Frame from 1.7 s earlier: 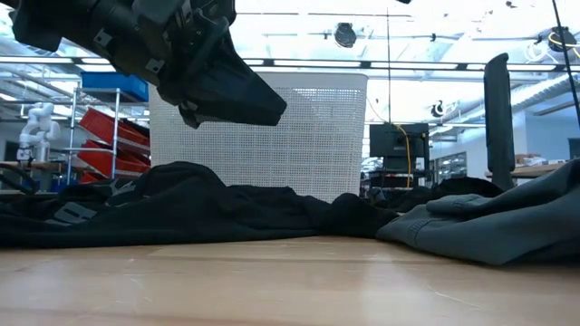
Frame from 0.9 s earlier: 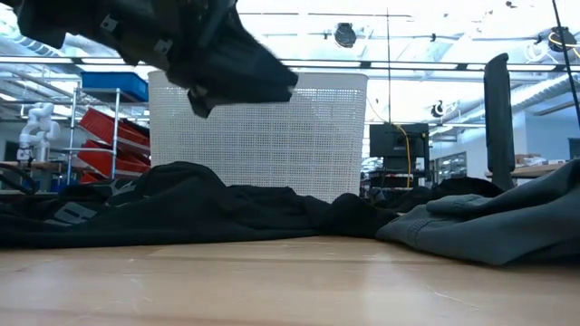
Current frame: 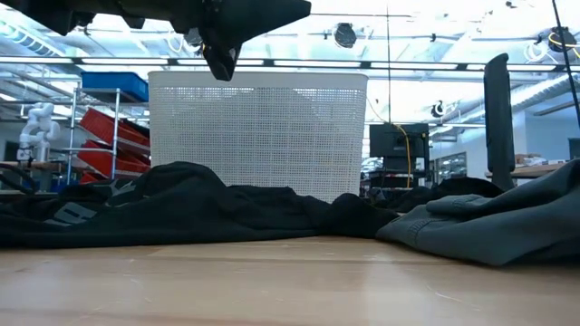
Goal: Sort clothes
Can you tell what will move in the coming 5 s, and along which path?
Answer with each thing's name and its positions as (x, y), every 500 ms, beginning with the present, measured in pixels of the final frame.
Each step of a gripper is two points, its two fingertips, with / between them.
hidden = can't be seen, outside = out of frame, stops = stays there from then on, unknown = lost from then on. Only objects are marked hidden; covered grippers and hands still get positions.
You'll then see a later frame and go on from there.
gray Puma boxer briefs: (507, 220) (507, 220) (507, 220) (507, 220) (507, 204) (482, 134) (439, 122) (433, 126) (427, 132) (423, 136) (418, 139)

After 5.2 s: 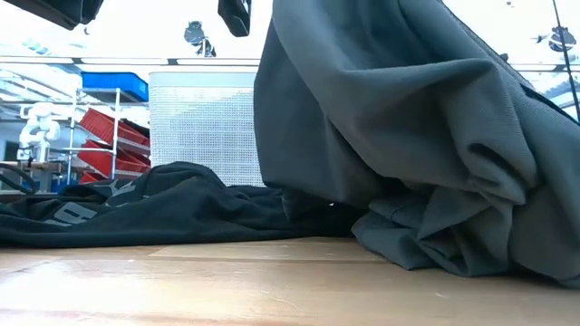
gray Puma boxer briefs: (414, 140) (414, 136) (414, 137) (413, 138) (420, 129) (405, 137) (390, 145) (381, 158) (381, 160) (381, 161) (372, 158)
right gripper: outside outside (515, 91)/(485, 78) (498, 69)/(480, 63) (487, 74)/(475, 62) outside outside outside outside (555, 192)/(542, 186) (578, 217)/(578, 214)

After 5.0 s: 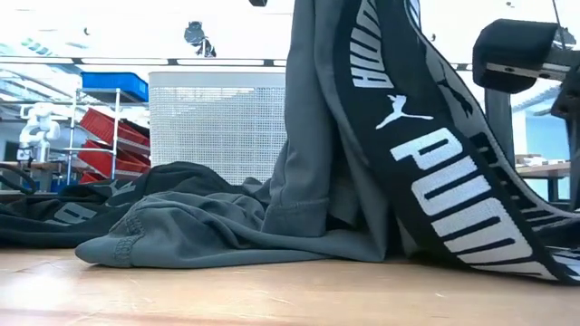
gray Puma boxer briefs: (372, 158) (364, 141) (356, 124) (351, 115) (346, 120) (332, 122) (320, 122) (308, 122) (357, 131) (432, 71) (491, 130)

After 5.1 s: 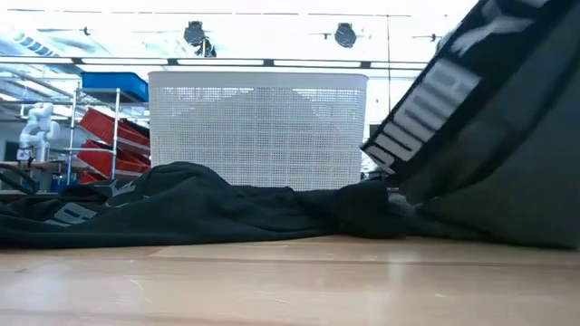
gray Puma boxer briefs: (503, 149) (498, 165) (494, 181) (489, 197) (480, 203) (485, 201) (491, 190) (473, 117) (443, 40) (360, 5) (329, 22)
right gripper: outside outside outside (509, 177)/(482, 168) (486, 219)/(471, 210) (488, 204)/(477, 199) (497, 131)/(488, 129) outside outside outside outside

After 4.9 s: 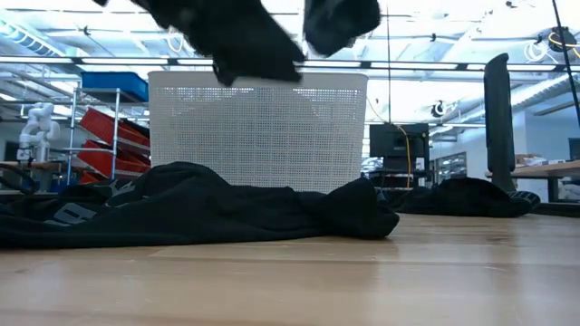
gray Puma boxer briefs: (339, 14) (290, 56) hidden hidden hidden hidden hidden hidden hidden hidden hidden
left gripper: (304, 59)/(300, 79) (311, 114)/(304, 131) (314, 136)/(305, 151) (314, 136)/(305, 152) (315, 135)/(306, 150) (332, 114)/(324, 133) (337, 102)/(330, 124) (342, 90)/(336, 114) (347, 92)/(340, 114) (349, 90)/(341, 112) (358, 59)/(352, 87)
right gripper: outside (271, 52)/(266, 48) (273, 80)/(266, 77) (278, 100)/(262, 95) (275, 66)/(255, 60) outside outside (508, 177)/(496, 173) (511, 190)/(497, 186) (514, 200)/(504, 197) (509, 177)/(501, 175)

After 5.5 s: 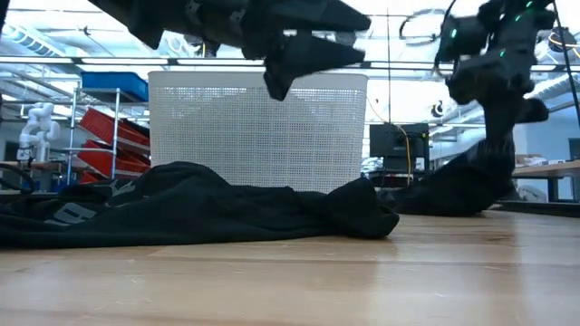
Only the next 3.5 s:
black Puma boxer briefs with tag: (459, 186) (451, 171) (443, 155) (435, 140) (431, 140) (427, 141) (425, 145) (423, 148)
left gripper: (370, 23)/(364, 56) (374, 17)/(367, 47) (378, 11)/(370, 38) (382, 5)/(373, 29) (378, 18)/(370, 32) (375, 30)/(367, 37) (371, 38)/(364, 45) (368, 46)/(362, 53)
right gripper: (502, 147)/(495, 144) (477, 115)/(469, 112) (451, 84)/(443, 81) (426, 53)/(417, 49) (436, 57)/(414, 52) (452, 69)/(422, 64) (494, 118)/(470, 112) (536, 166)/(519, 159)

